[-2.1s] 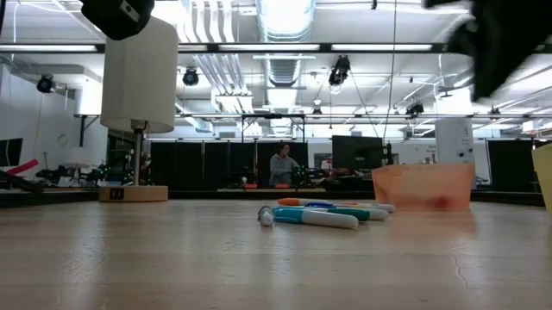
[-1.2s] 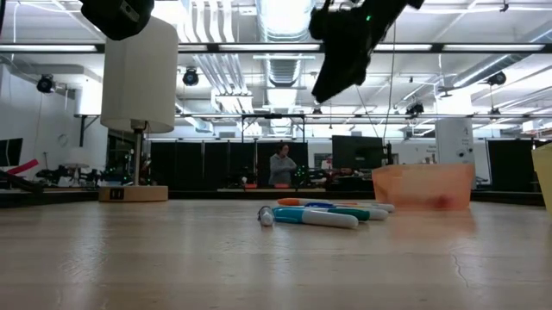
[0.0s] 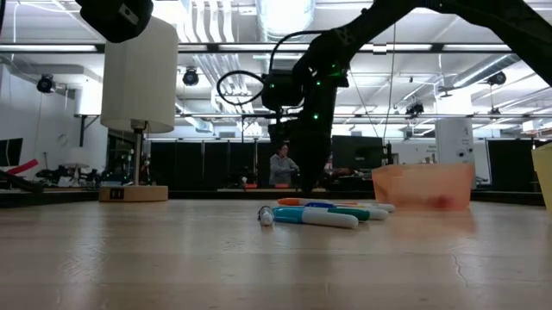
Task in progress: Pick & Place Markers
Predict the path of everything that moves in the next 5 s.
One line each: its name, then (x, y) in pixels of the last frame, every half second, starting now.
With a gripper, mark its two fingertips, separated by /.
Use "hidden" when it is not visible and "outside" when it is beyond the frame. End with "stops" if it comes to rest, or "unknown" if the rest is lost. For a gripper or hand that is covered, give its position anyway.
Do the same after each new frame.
orange-capped marker: (304, 202) (305, 202) (311, 202) (326, 202) (326, 202) (326, 202) (328, 202) (331, 202) (333, 196) (356, 120) (467, 50)
robot's right gripper: (304, 195)/(307, 193) (307, 203)/(309, 202) (314, 202)/(315, 202) (332, 164)/(332, 164) (305, 131)/(305, 131) (308, 180)/(310, 179) (315, 196)/(316, 194) (319, 208)/(320, 207) (321, 202)/(321, 202) (342, 129)/(342, 130) (436, 49)/(435, 51)

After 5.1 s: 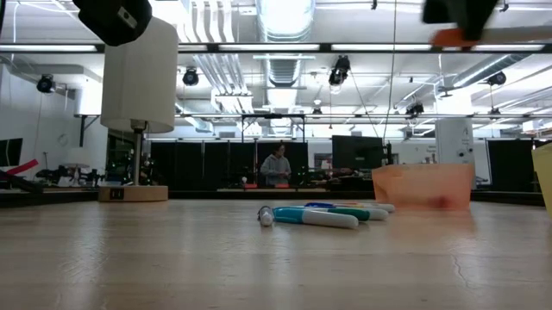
robot's right gripper: (472, 43)/(470, 46) outside outside outside (439, 101)/(431, 102) (359, 138)/(355, 138) (359, 167)/(355, 167) (368, 193)/(364, 192) (371, 206)/(367, 205) (371, 214)/(369, 213) (368, 215)/(368, 215)

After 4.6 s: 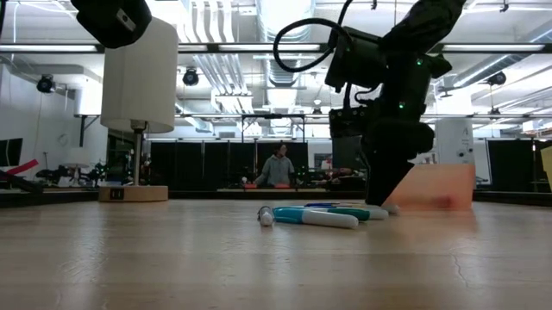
red-capped marker: (364, 208) (349, 204) (379, 148) (456, 89) hidden hidden hidden hidden hidden hidden hidden
robot's right gripper: (372, 220)/(371, 219) (354, 206)/(354, 206) (335, 151)/(335, 152) (468, 83)/(467, 85) outside outside outside outside (406, 92)/(402, 99) (321, 130)/(328, 138) (322, 190)/(331, 194)

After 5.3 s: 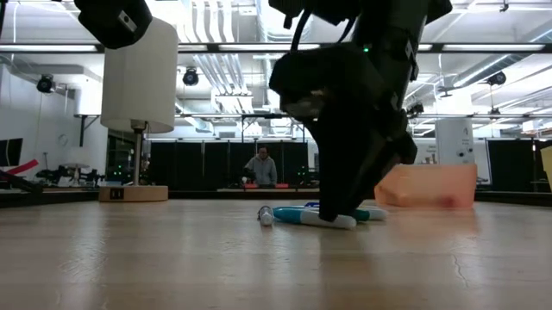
teal-capped marker: (314, 218) (313, 218) (331, 172) (440, 97) (520, 75) (549, 81) hidden hidden hidden hidden hidden
purple-capped marker: (266, 216) (246, 216) stops
robot's right gripper: (327, 217)/(336, 219) (334, 233)/(335, 233) (355, 173)/(356, 173) (467, 92)/(467, 92) outside outside outside outside outside outside outside/(480, 19)

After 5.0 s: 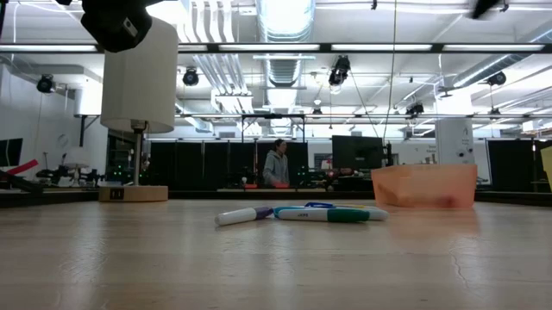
green-capped marker: (324, 214) (324, 214) (324, 214) (325, 214) (325, 214) (326, 215) (328, 215) (339, 215) (345, 215) (347, 216) (373, 137)
robot's right gripper: outside/(480, 19) (327, 39)/(337, 50) (336, 159)/(342, 158) (332, 186)/(334, 185) (339, 200)/(341, 199) (341, 215)/(342, 214) (336, 216)/(336, 215) (329, 217)/(329, 211) (346, 232)/(343, 226) (348, 224)/(348, 223) (366, 142)/(366, 143)

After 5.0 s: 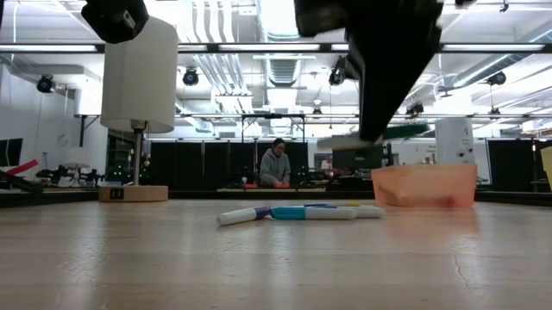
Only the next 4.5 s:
green-capped marker: (373, 137) (503, 39) hidden hidden hidden hidden hidden hidden hidden hidden
robot's right gripper: (366, 142)/(366, 143) (514, 44)/(511, 46) outside outside outside (484, 83)/(476, 82) (338, 100)/(334, 103) (334, 153)/(333, 154) (338, 178)/(337, 179) (333, 191)/(333, 192)

